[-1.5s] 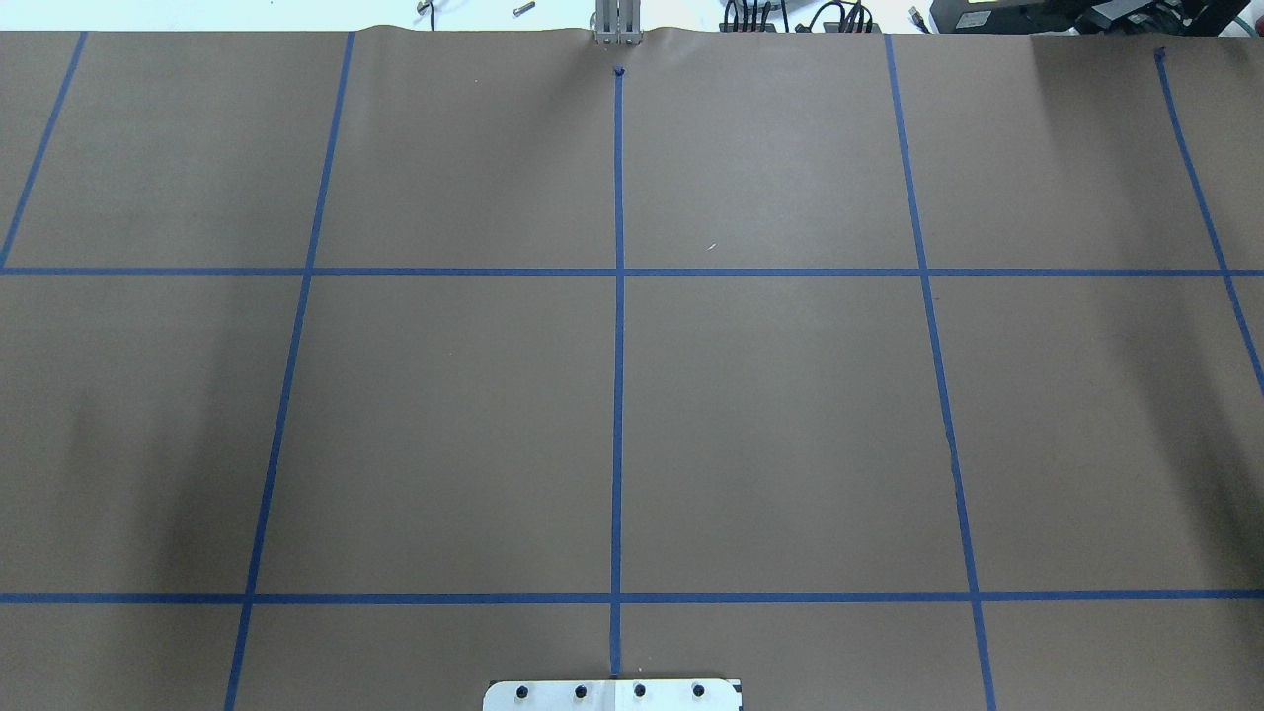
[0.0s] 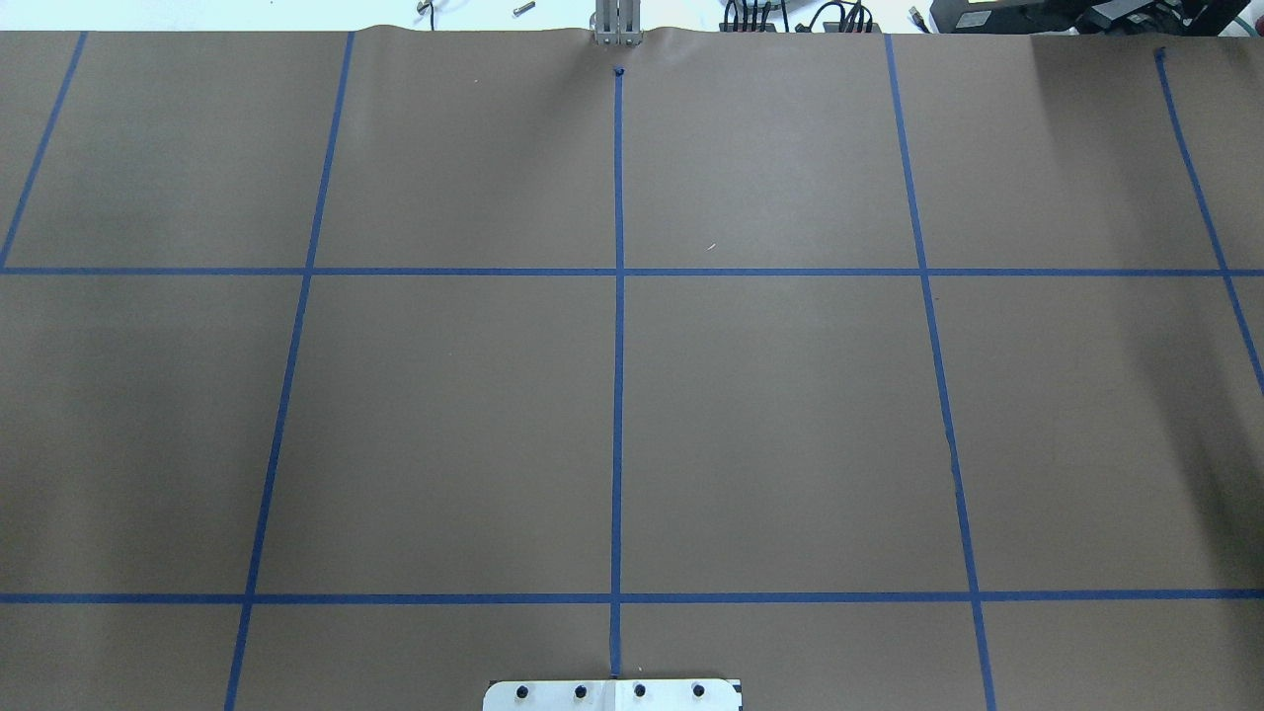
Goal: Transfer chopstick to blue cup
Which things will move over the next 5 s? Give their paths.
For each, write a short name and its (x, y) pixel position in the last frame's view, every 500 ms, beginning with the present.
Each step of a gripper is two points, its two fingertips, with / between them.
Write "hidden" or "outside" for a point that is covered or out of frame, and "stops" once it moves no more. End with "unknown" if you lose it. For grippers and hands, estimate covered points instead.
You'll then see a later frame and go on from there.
blue cup: hidden hidden hidden hidden hidden hidden hidden hidden (330, 196) (538, 236) (590, 274)
robot's left gripper: outside outside outside outside outside outside outside outside (201, 171)/(205, 170) (486, 225)/(490, 225) (563, 268)/(566, 267)

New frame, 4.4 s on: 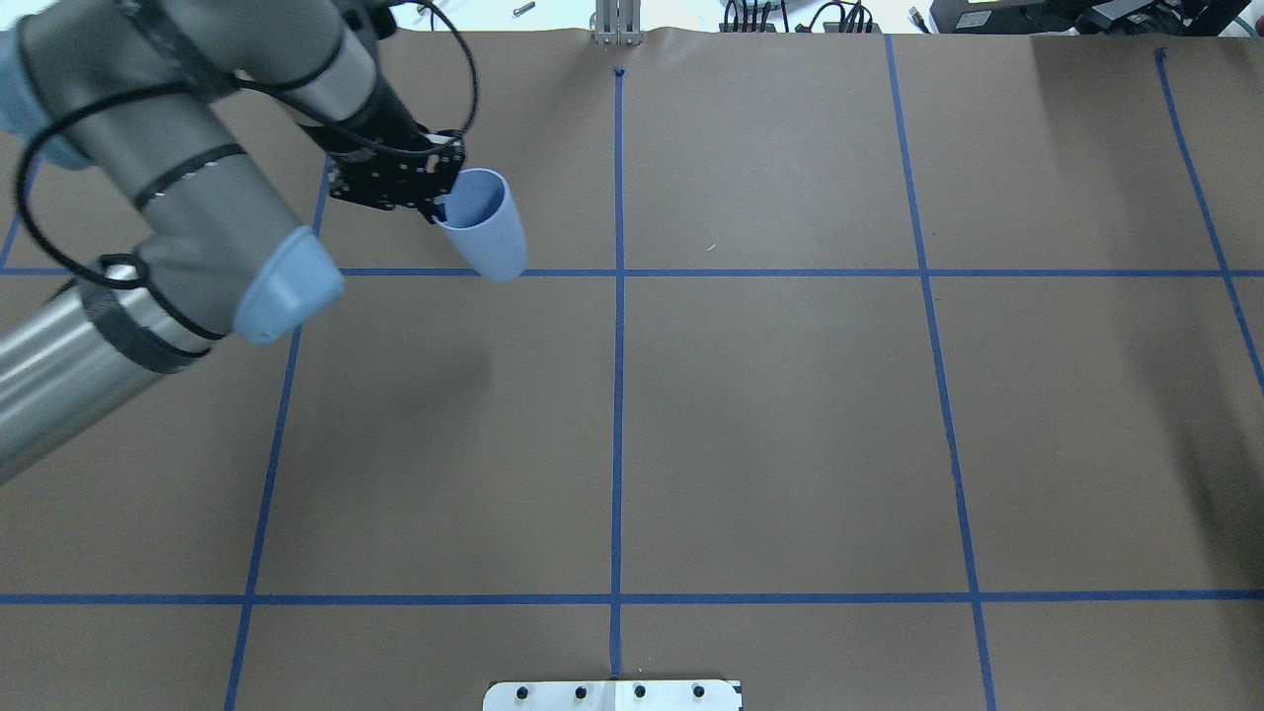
blue cup: (482, 223) (578, 264) (607, 295) stops
robot's left gripper: (436, 216)/(439, 215) (554, 257)/(557, 257) (566, 281)/(583, 278) (533, 270)/(603, 256) (399, 245)/(478, 237) (355, 241)/(433, 239) (349, 246)/(427, 245) stops

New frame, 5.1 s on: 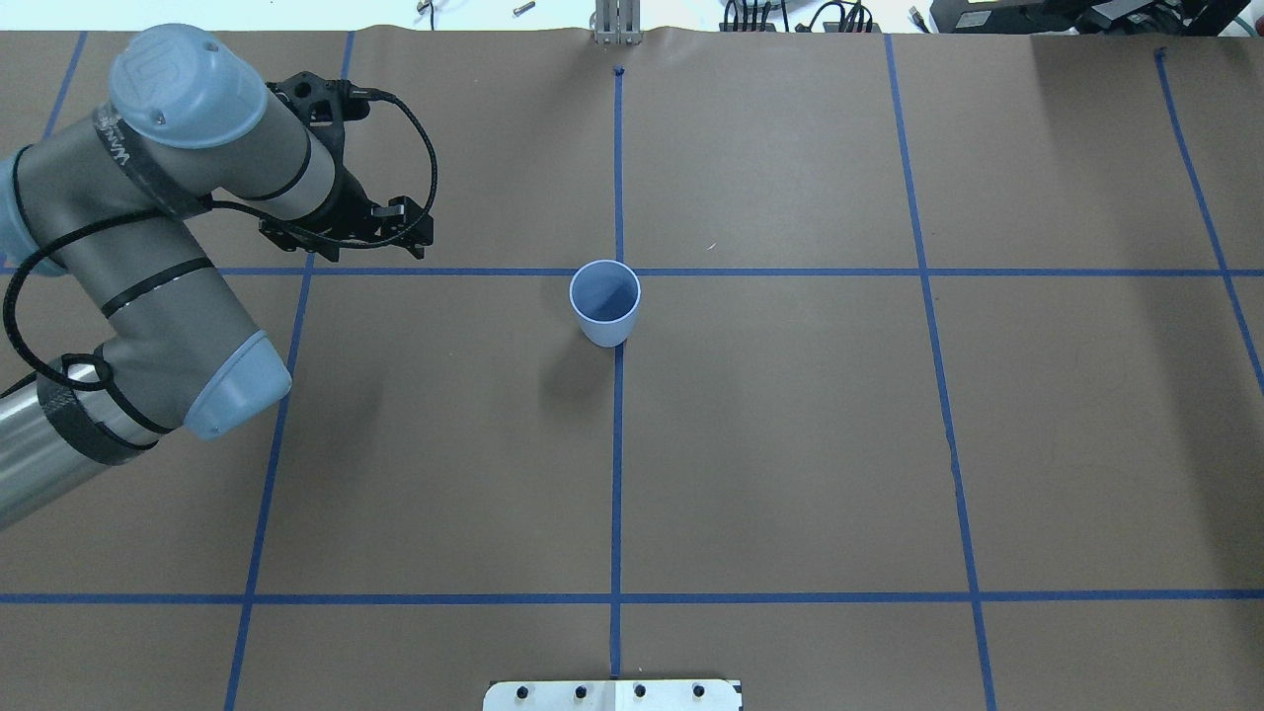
pink chopstick: hidden hidden (1184, 207) (873, 184) (677, 187) (623, 192) (632, 203) (615, 229) (573, 259) stops
robot's left gripper: (340, 252)/(417, 250) (292, 242)/(369, 244) (207, 224)/(284, 233) (105, 211)/(183, 228) (98, 217)/(175, 235) (99, 217)/(176, 235) (99, 218)/(176, 235) (101, 216)/(178, 233) (99, 213)/(176, 231) (86, 207)/(164, 224) (82, 204)/(160, 221)
robot's right gripper: outside outside (1241, 65)/(1248, 68) (904, 91)/(913, 94) (685, 110)/(693, 114) (646, 123)/(654, 127) (658, 134)/(665, 137) (644, 143)/(682, 158) (683, 134)/(764, 165) (925, 138)/(1004, 148) (1146, 197)/(1223, 185)

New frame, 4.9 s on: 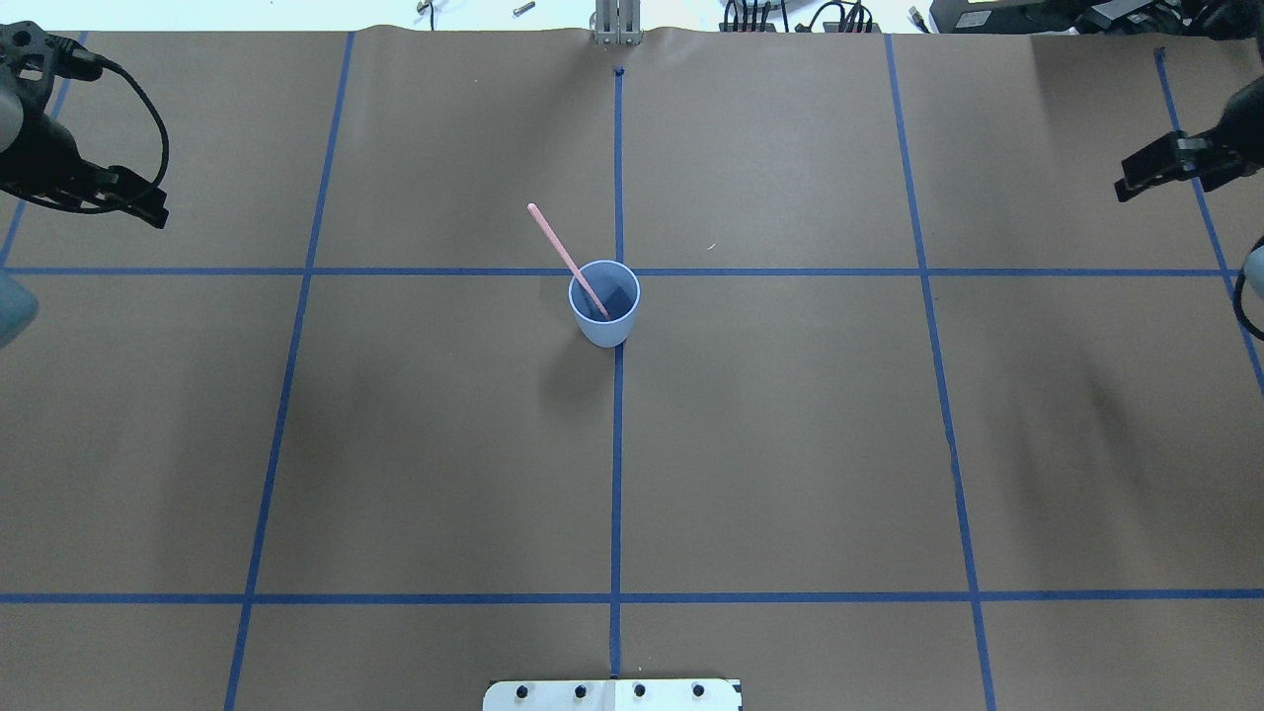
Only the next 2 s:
robot's left gripper: (82, 204)/(161, 221) (62, 200)/(140, 219) outside/(71, 219) outside/(57, 220) outside/(47, 221)
robot's right gripper: (1117, 190)/(1194, 180) (1236, 214)/outside (1260, 217)/outside stops

